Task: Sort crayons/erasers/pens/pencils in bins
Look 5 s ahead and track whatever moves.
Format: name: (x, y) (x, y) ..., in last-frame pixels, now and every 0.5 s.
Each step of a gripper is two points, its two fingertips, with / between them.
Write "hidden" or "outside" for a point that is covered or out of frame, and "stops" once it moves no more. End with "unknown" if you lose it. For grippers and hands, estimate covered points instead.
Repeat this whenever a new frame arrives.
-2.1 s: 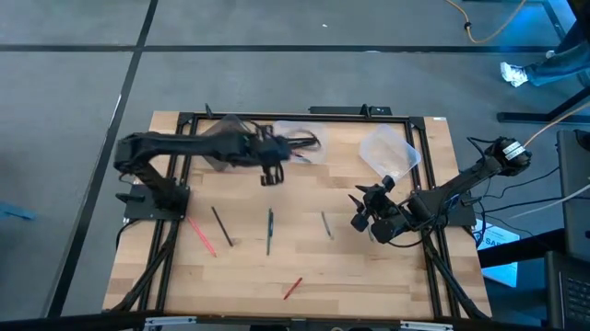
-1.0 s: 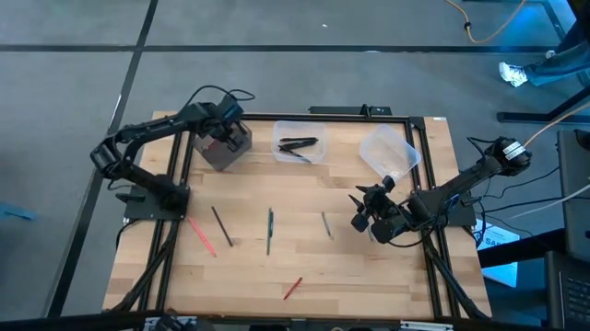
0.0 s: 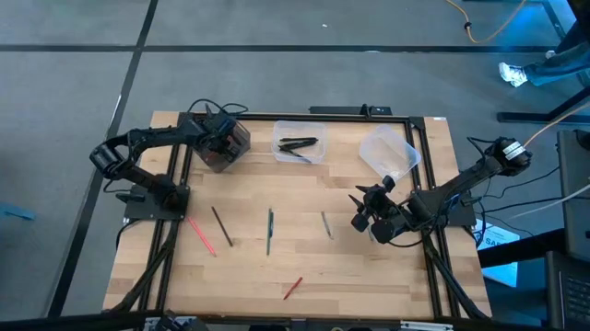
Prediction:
robot's left gripper: (224, 144)/(225, 145) (223, 143)/(226, 145) (226, 138)/(230, 142) (258, 155)/(261, 160) (264, 217)/(264, 223) (267, 232)/(263, 237) (274, 242)/(269, 243) (270, 240)/(268, 241) (270, 240)/(266, 240) (268, 242)/(268, 242) (265, 226)/(264, 226)
robot's right gripper: (349, 195)/(356, 187) (349, 195)/(356, 187) (350, 191)/(356, 183) (332, 200)/(337, 189) stops

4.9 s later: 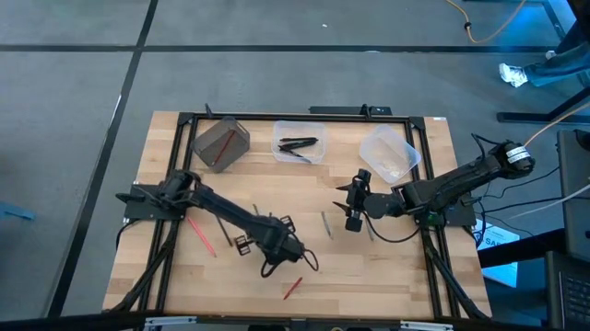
green pencil: (263, 226) hidden hidden (224, 143) (219, 144) (216, 145) stops
robot's left gripper: (265, 233)/(265, 233) (266, 167)/(266, 167) (235, 124)/(235, 125) (222, 136)/(223, 136) (221, 141)/(222, 142) (220, 135)/(226, 138) (231, 167)/(233, 174) (230, 215)/(227, 221) (224, 226)/(220, 232) (222, 225)/(218, 230) (222, 225)/(222, 226)

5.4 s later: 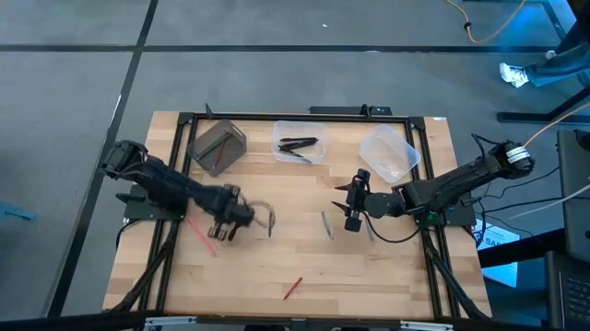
black pencil: hidden hidden (230, 149) (225, 148) (220, 147) (215, 146) stops
robot's left gripper: (230, 216)/(229, 217) (237, 177)/(237, 178) (226, 136)/(227, 137) (221, 147)/(222, 147) (215, 148)/(219, 150) (225, 147)/(228, 151) (220, 216)/(220, 222) (208, 241)/(205, 249) (208, 238)/(204, 246) (207, 237)/(202, 244) (210, 236)/(210, 237)
robot's right gripper: (332, 202)/(335, 189) (332, 201)/(335, 189) (332, 202)/(335, 189) (332, 202)/(336, 189) (332, 202)/(335, 189) (325, 200)/(329, 187) (315, 204)/(319, 192) stops

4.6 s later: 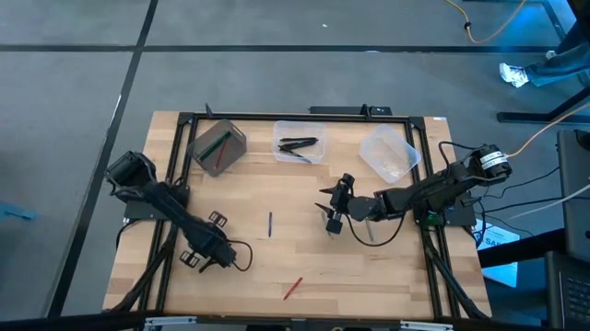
pink pencil: hidden (202, 234) hidden hidden hidden (221, 148) stops
robot's left gripper: (207, 237)/(204, 242) (213, 235)/(212, 236) (241, 215)/(241, 216) (246, 177)/(246, 177) (231, 129)/(231, 129) (220, 144)/(220, 144) (219, 146)/(222, 148) (222, 144)/(225, 147) (228, 137)/(232, 141) (255, 147)/(259, 153) (288, 173)/(289, 180)
robot's right gripper: (316, 203)/(319, 191) (315, 203)/(319, 191) (316, 203)/(319, 191) (316, 204)/(319, 192) (316, 204)/(319, 192) (317, 205)/(320, 193) (317, 205)/(320, 193) (317, 205)/(320, 193) (318, 202)/(322, 190) (321, 203)/(325, 191) (332, 199)/(336, 187)

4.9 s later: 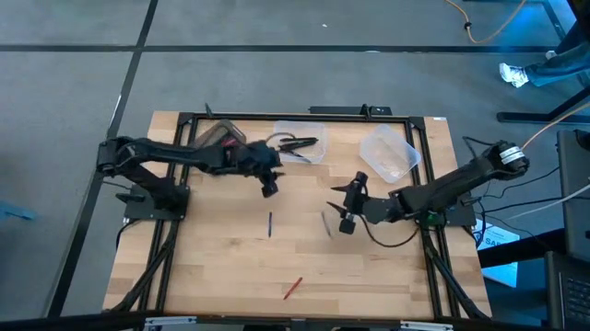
gray crayon: (369, 229) (369, 229) hidden hidden hidden hidden (358, 209) (355, 204) (351, 206) (351, 208) (356, 170)
robot's left gripper: (283, 166)/(285, 173) (310, 194)/(309, 202) (333, 212)/(331, 220) (334, 216)/(332, 225) (332, 214)/(331, 223) (334, 213)/(333, 221) (337, 207)/(337, 215) (348, 198)/(349, 206) (351, 200)/(351, 208) (352, 206)/(352, 206) (354, 176)/(354, 177)
robot's right gripper: (327, 202)/(331, 189) (347, 203)/(351, 191) (368, 213)/(375, 205) (368, 222)/(376, 214) (370, 239)/(378, 231) (372, 233)/(375, 230) (361, 214)/(362, 213) (355, 205)/(357, 204) (350, 208)/(351, 206) (350, 208)/(351, 206) (359, 211)/(365, 202)

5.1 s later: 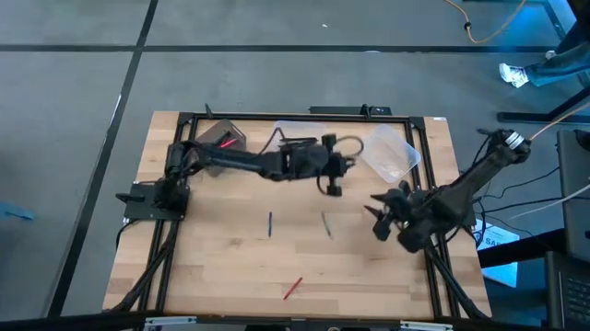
gray crayon: (358, 161) (379, 144) (376, 145) (376, 147) (383, 159) hidden hidden hidden hidden (388, 167) (386, 164)
robot's left gripper: (356, 165)/(356, 166) (380, 144)/(380, 145) (379, 144)/(379, 145) (377, 144)/(378, 148) (385, 151)/(386, 158) (361, 150)/(362, 157) (365, 151)/(366, 157) (377, 170)/(375, 177) (368, 157)/(368, 164) (353, 195)/(350, 201) (334, 219)/(330, 224)
robot's right gripper: (365, 206)/(371, 197) (381, 176)/(387, 165) (382, 174)/(389, 163) (382, 175)/(388, 164) (381, 178)/(388, 167) (381, 177)/(388, 167) (381, 177)/(388, 167) (381, 177)/(388, 166) (381, 177)/(388, 166) (381, 178)/(388, 167) (380, 185)/(385, 174)

